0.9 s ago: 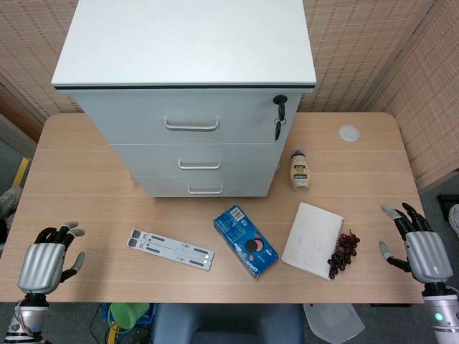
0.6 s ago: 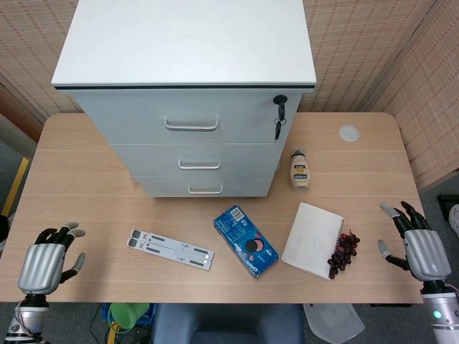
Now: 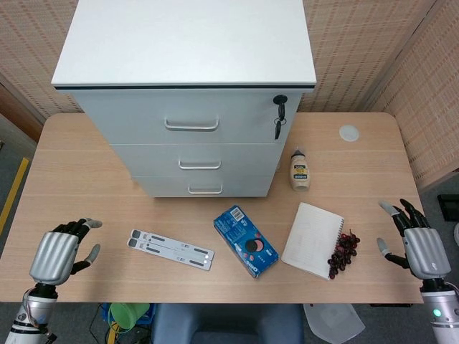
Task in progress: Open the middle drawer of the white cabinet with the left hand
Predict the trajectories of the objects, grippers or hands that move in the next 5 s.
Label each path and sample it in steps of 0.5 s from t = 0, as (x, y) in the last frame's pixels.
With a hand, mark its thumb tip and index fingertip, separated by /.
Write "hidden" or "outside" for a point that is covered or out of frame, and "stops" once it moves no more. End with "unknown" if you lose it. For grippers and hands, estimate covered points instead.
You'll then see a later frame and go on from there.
white drawer with handle: (197, 160) (197, 160) (197, 160) (197, 160) (197, 160) (197, 162) (197, 166) (197, 170) (196, 174) (196, 177) (196, 181)
left robot hand: (98, 246)/(100, 224) (130, 219)/(142, 200) (154, 199)/(169, 177) (172, 187)/(187, 167) (177, 181)/(191, 165) (176, 183)/(190, 169) (175, 192)/(189, 178) (173, 200)/(187, 187) (171, 210)/(186, 197) (168, 217)/(184, 203) (169, 226)/(185, 212)

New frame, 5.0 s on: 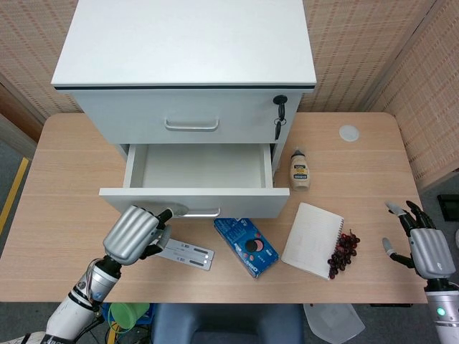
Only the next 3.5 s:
left robot hand: (169, 226)/(185, 212) (168, 236)/(184, 221) (164, 241)/(182, 226) (163, 239)/(181, 224) (146, 240)/(157, 236) (117, 240)/(123, 243) (78, 243)/(82, 237) (62, 245)/(64, 228)

